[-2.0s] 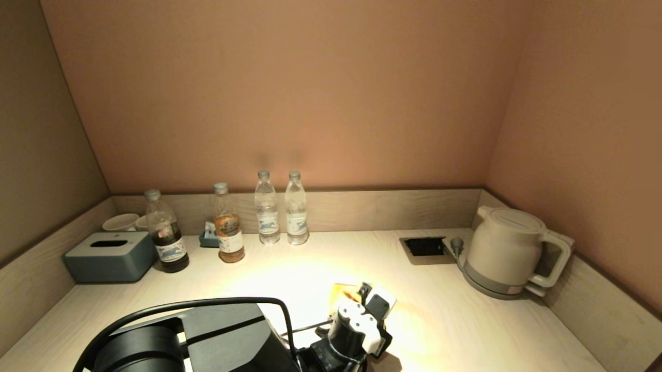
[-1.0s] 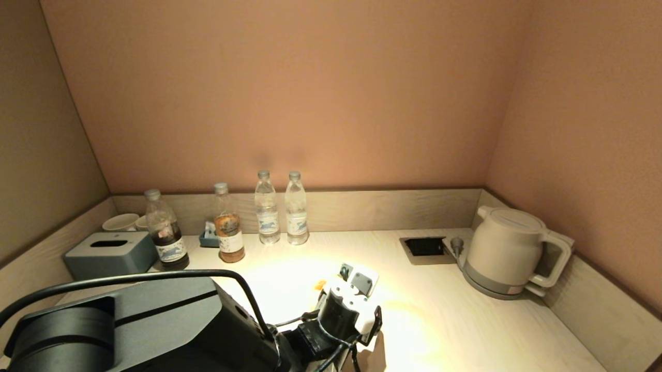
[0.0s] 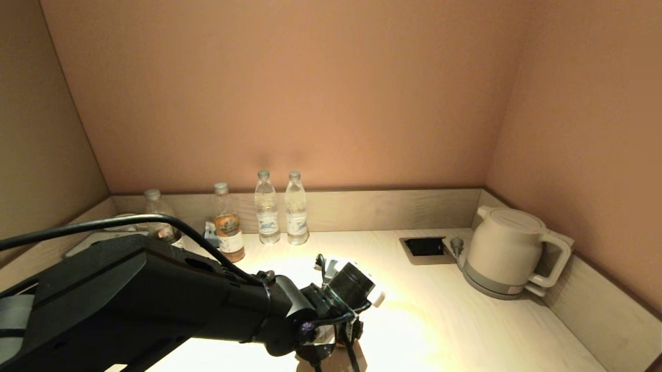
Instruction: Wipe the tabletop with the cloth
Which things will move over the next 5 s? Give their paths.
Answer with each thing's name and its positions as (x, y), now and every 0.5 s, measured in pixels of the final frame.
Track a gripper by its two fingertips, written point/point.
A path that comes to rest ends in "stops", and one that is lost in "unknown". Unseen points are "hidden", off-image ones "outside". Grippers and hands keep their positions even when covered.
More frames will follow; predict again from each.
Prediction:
robot's left gripper: (307, 302)/(356, 315) (294, 295)/(348, 305) (295, 264)/(328, 267) (241, 184)/(244, 185) outside outside stops

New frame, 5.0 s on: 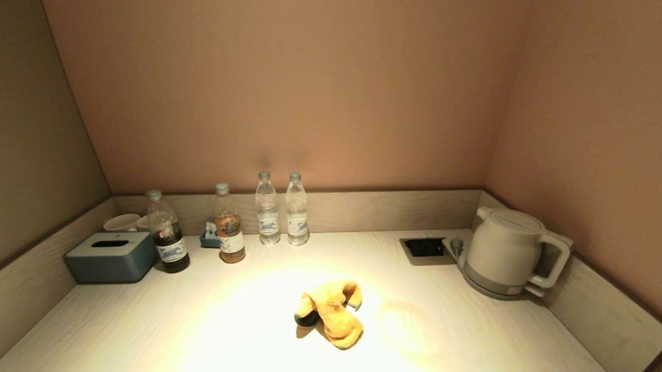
robot's right gripper: outside outside outside outside outside outside outside outside outside outside (449, 208)/(449, 208)

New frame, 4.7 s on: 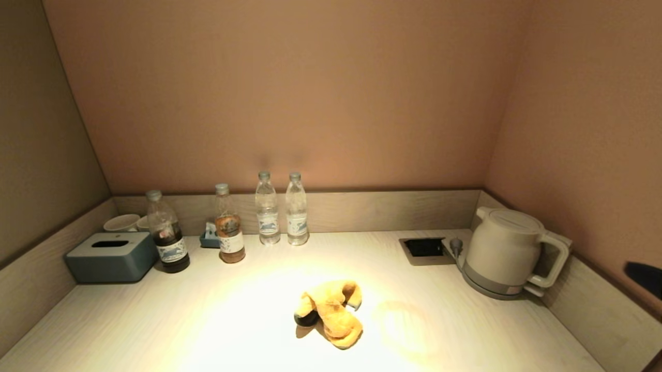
robot's right gripper: (615, 259)/(616, 259) (395, 206)/(395, 206) (339, 245)/(340, 245) (336, 264)/(336, 264) (330, 271)/(331, 271) (311, 273)/(335, 272) (291, 288)/(329, 281) (294, 291)/(337, 284) (298, 292)/(341, 284) (301, 293)/(343, 285) (302, 297)/(342, 289)

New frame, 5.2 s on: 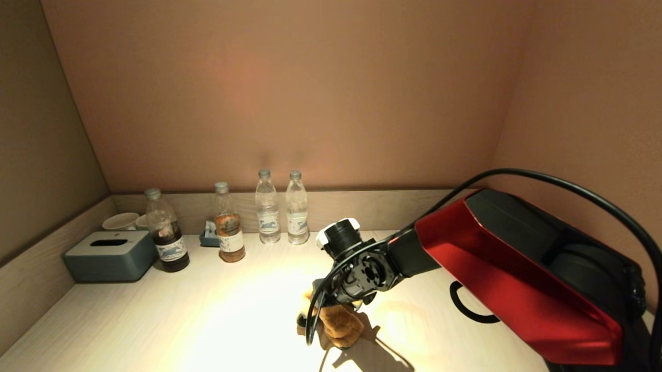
orange cloth: (333, 313) (334, 313) (336, 296) (371, 254) (414, 234) (434, 270) (453, 306) (444, 327) (439, 333) (436, 338) (422, 345)
robot's right gripper: (307, 296)/(335, 291) (321, 293)/(322, 293) (323, 273)/(325, 273) (358, 211)/(359, 211) (419, 194)/(420, 195) (439, 238)/(440, 239) (444, 272)/(445, 272) (436, 296)/(437, 296) (434, 312)/(435, 312) (430, 321)/(431, 321) (412, 340)/(414, 340)

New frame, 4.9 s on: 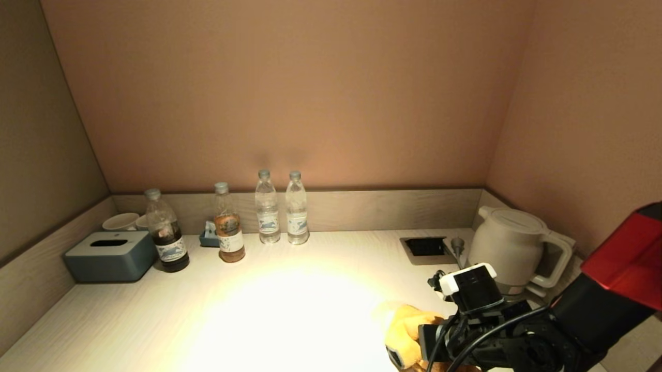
orange cloth: (424, 344) (409, 347) (401, 344) (393, 337) (387, 328) (392, 321) (406, 317) (417, 321) (423, 330) (422, 337) (401, 348)
robot's right gripper: (415, 339)/(416, 339) (392, 337)/(393, 337) (374, 327)/(375, 327) (363, 319)/(364, 319) (359, 305)/(360, 305) (373, 295)/(374, 295) (398, 286)/(399, 286) (414, 294)/(415, 294) (424, 311)/(425, 311) (415, 326)/(416, 326) (387, 341)/(388, 341)

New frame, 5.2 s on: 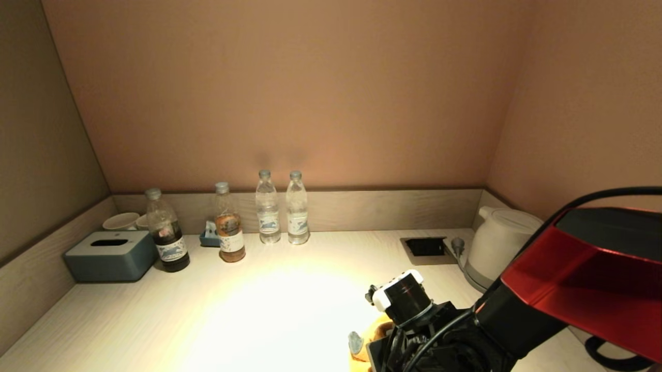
orange cloth: (389, 353) (373, 339) (384, 321) (410, 323) (419, 337) (389, 351) (365, 347) (367, 324) (373, 316) (379, 308) (372, 313)
robot's right gripper: (372, 349)/(373, 349) (357, 317)/(358, 316) (380, 295)/(382, 295) (411, 297)/(412, 297) (417, 318)/(418, 318) (376, 339)/(377, 338) (345, 334)/(346, 334) (355, 297)/(356, 297) (372, 285)/(373, 284) (372, 279)/(373, 279) (359, 286)/(360, 286)

